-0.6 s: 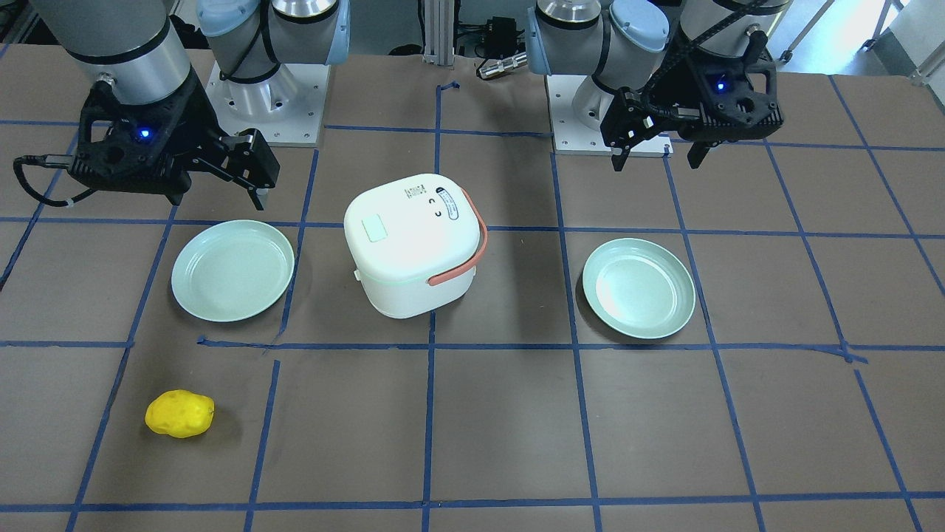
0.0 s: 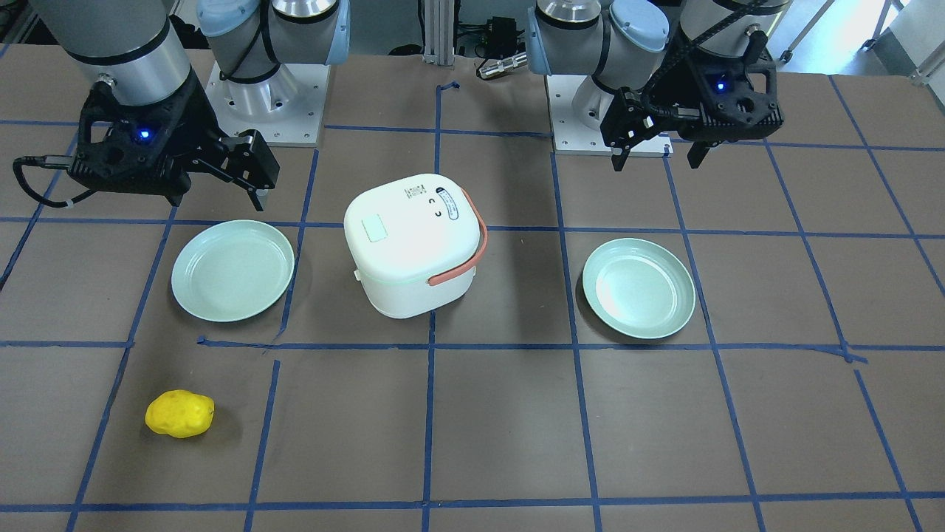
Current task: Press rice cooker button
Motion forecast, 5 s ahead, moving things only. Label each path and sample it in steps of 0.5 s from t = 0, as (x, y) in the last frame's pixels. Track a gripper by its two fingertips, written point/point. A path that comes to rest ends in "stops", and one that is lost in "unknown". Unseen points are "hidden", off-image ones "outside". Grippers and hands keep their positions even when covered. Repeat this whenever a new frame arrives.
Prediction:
robot's right gripper: (258, 206)/(182, 200) (258, 206)/(182, 200) (259, 205)/(183, 199) (259, 206)/(183, 200) (260, 204)/(183, 199) (269, 203)/(195, 199) (265, 206)/(211, 203) (267, 207)/(240, 206) (308, 208)/(307, 208) (348, 215)/(348, 215) (362, 223)/(362, 223)

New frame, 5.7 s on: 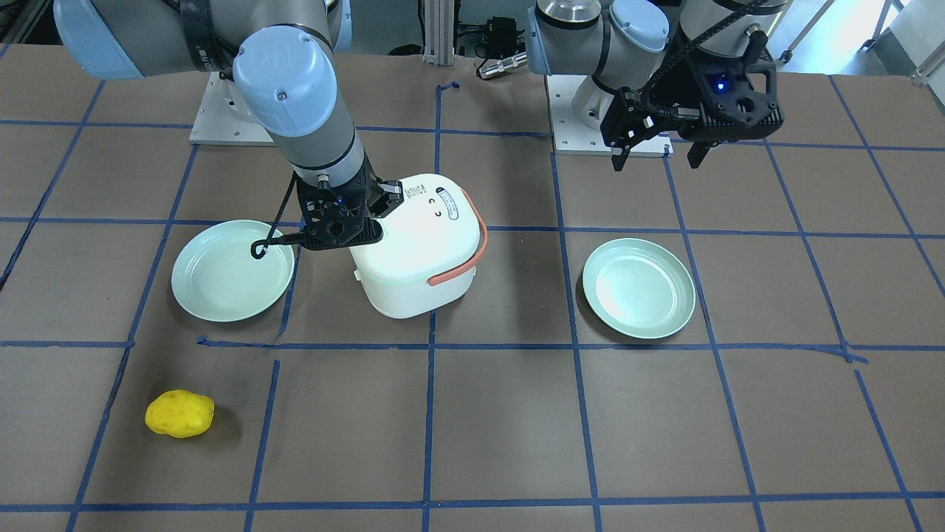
white rice cooker lid: (412, 219) (412, 219) (412, 219) (412, 219) (422, 204) (434, 187) (446, 175) (460, 167) stops
robot's right gripper: (367, 226)/(366, 226) (372, 226)/(371, 226) (372, 226)/(371, 226) (372, 227)/(372, 227) (372, 227)/(372, 227) (369, 216)/(366, 216) (354, 220)/(293, 214) (286, 231)/(205, 224) (230, 230)/(144, 224) (232, 219)/(149, 216) (244, 211)/(162, 209)

